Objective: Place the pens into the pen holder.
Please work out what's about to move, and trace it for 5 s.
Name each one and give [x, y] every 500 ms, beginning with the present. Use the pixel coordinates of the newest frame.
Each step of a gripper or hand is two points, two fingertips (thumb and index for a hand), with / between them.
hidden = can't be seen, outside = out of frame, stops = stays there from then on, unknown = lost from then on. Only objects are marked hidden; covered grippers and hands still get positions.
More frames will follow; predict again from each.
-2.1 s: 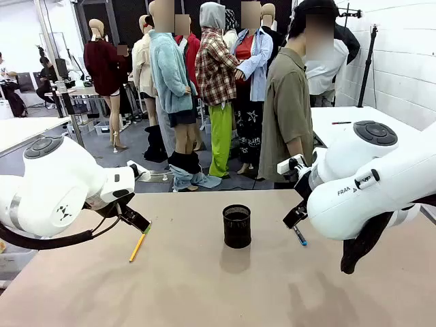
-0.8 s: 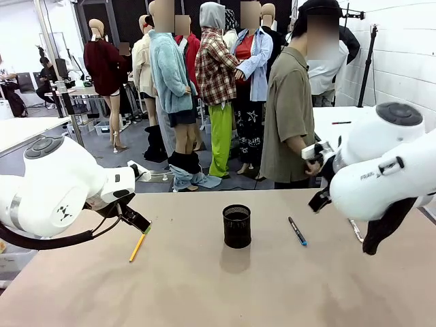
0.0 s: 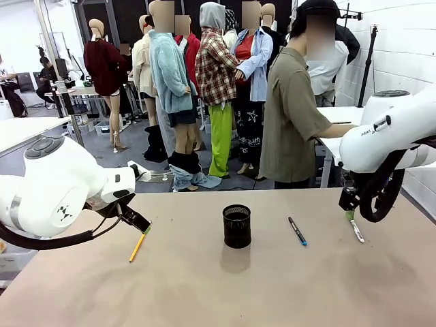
white pen: [356, 228] [356, 228] [356, 228] [356, 228] [356, 228] [353, 225] [349, 223] [324, 198] [271, 174] [239, 178] [231, 192]
hand on the left: [367, 126]/[372, 130] [364, 133]/[369, 138] [364, 129]/[369, 134] [349, 122]/[352, 127] [333, 114]/[335, 119] [340, 118]/[343, 123] [346, 122]/[350, 126] outside outside outside outside
robot's right gripper: [378, 212]/[350, 219] [373, 218]/[346, 224] [370, 218]/[343, 224] [367, 223]/[341, 228] [366, 227]/[345, 231] [357, 230]/[350, 232] [353, 227]/[350, 228] [322, 198]/[320, 199] [268, 174]/[268, 175] [240, 184]/[240, 186] [231, 196]/[231, 197]

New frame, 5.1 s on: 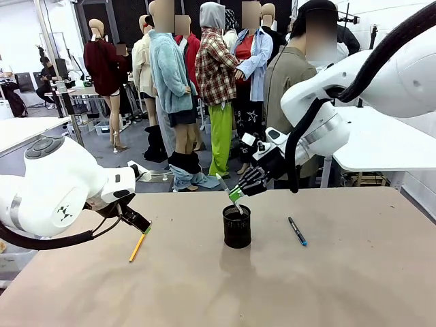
white pen: [230, 194] [231, 207] [233, 221] stops
black pen with red cap: hidden hidden [341, 122] hidden hidden hidden hidden [266, 150] [259, 155] [250, 162] [248, 165]
short orange pencil: hidden hidden hidden hidden hidden hidden hidden [264, 150] [255, 155] [245, 161] [244, 165]
hand on the left: outside outside [346, 117]/[349, 121] outside [320, 121]/[323, 127] [299, 124]/[301, 130] [277, 132]/[278, 139] [266, 143]/[265, 149] [258, 151]/[257, 157] [249, 158]/[249, 164] [249, 163]/[249, 168]
hand on the right: outside outside outside outside outside outside outside [263, 143]/[262, 153] [259, 150]/[258, 160] [255, 160]/[253, 169] [254, 165]/[254, 174]
robot's right gripper: [230, 198]/[230, 199] [226, 207]/[227, 208] [230, 206]/[232, 212] [272, 183]/[270, 192] [315, 185]/[305, 193] [316, 193]/[302, 201] [302, 215]/[288, 221] [300, 228]/[284, 233] [301, 230]/[285, 234] [302, 232]/[289, 236] [298, 234]/[295, 235]

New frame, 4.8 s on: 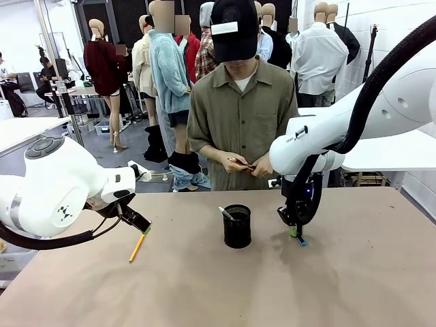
black pen with blue cap: [296, 231] [294, 232] [294, 214] [283, 213] [290, 212] [318, 204] [386, 200] [379, 196] [344, 177] [291, 154] [255, 171]
black pen with red cap: [246, 165] [251, 166] [246, 161] [251, 162] [242, 172] [239, 191] [241, 210] [239, 222] [238, 227] stops
short orange pencil: [242, 164] [247, 166] [243, 160] [249, 162] [239, 171] [236, 190] [238, 207] [238, 218] [238, 223] stops
hand on the left: [246, 162]/[247, 168] [253, 164]/[252, 170] [249, 158]/[250, 164] [256, 159]/[255, 165] [248, 163]/[246, 172] [248, 185]/[243, 191] [250, 194]/[243, 197] [235, 160]/[231, 164] [218, 176]/[215, 183] [202, 195]/[200, 203] [204, 197]/[202, 205]
hand on the right: [253, 165]/[252, 173] [257, 166]/[256, 175] [252, 161]/[251, 168] [262, 163]/[263, 172] [281, 187]/[288, 192] [297, 186]/[301, 193] [295, 186]/[299, 193] [294, 188]/[298, 195] [290, 189]/[293, 197] [283, 189]/[286, 198] [283, 191]/[286, 199]
robot's right gripper: [299, 234]/[293, 235] [297, 232]/[294, 233] [296, 217]/[295, 218] [283, 219]/[284, 220] [288, 217]/[290, 219] [321, 205]/[323, 206] [389, 207]/[391, 208] [381, 205]/[382, 207] [341, 179]/[342, 181] [288, 160]/[287, 162] [254, 176]/[253, 177]

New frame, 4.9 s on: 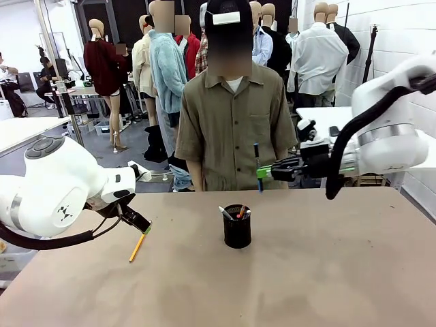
black pen with blue cap: [258, 168] [243, 184] [236, 191] [236, 198] [236, 213] [237, 223] stops
hand on the left: [203, 197]/[201, 204] [208, 198]/[206, 206] [219, 196]/[217, 204] [221, 193]/[218, 202] [220, 191]/[216, 200] [216, 190]/[213, 199] stops
robot's left gripper: [147, 231]/[127, 218] [147, 231]/[127, 218] [147, 231]/[127, 218] [147, 231]/[127, 218] [147, 231]/[127, 218] [147, 231]/[127, 218] [147, 231]/[127, 218] [147, 231]/[127, 218] [147, 231]/[127, 218] [147, 231]/[127, 218] [140, 234]/[119, 223]
robot's right gripper: [259, 172]/[258, 174] [242, 189]/[242, 190] [235, 194]/[235, 196] [234, 202]/[234, 204] [236, 201]/[237, 205] [266, 181]/[266, 187] [313, 183]/[309, 187] [341, 191]/[331, 194] [362, 190]/[340, 199] stops

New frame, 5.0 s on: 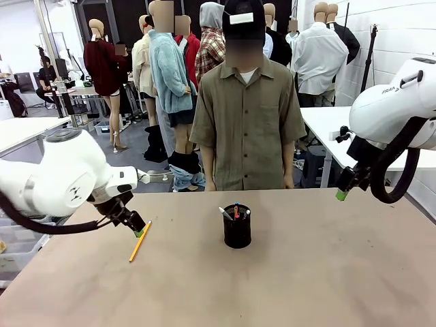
long yellow pencil: [140, 241] [140, 241] [140, 241] [140, 241] [139, 242] [143, 240] [162, 217] [177, 197] [200, 179] [203, 180] [213, 170]
robot's left gripper: [140, 234]/[119, 223] [153, 237]/[132, 228] [152, 243]/[130, 236] [149, 243]/[135, 238] [141, 242]/[138, 240] [145, 242]/[143, 242] [163, 217]/[162, 216] [175, 200]/[174, 199] [200, 182]/[200, 181] [203, 181]/[203, 180] [213, 175]/[214, 173]

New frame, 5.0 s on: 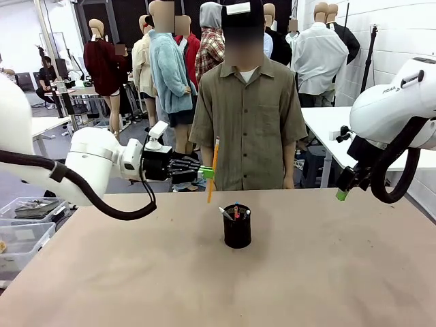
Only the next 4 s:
long yellow pencil: [213, 170] [228, 175] [237, 182] [238, 189] [238, 193] [245, 210] stops
robot's left gripper: [213, 175]/[214, 173] [230, 178]/[231, 177] [238, 185]/[238, 184] [239, 191]/[239, 190] [239, 195]/[239, 193] [228, 193]/[230, 186] [182, 192]/[179, 187] [147, 217]/[138, 212] [128, 233]/[117, 227]

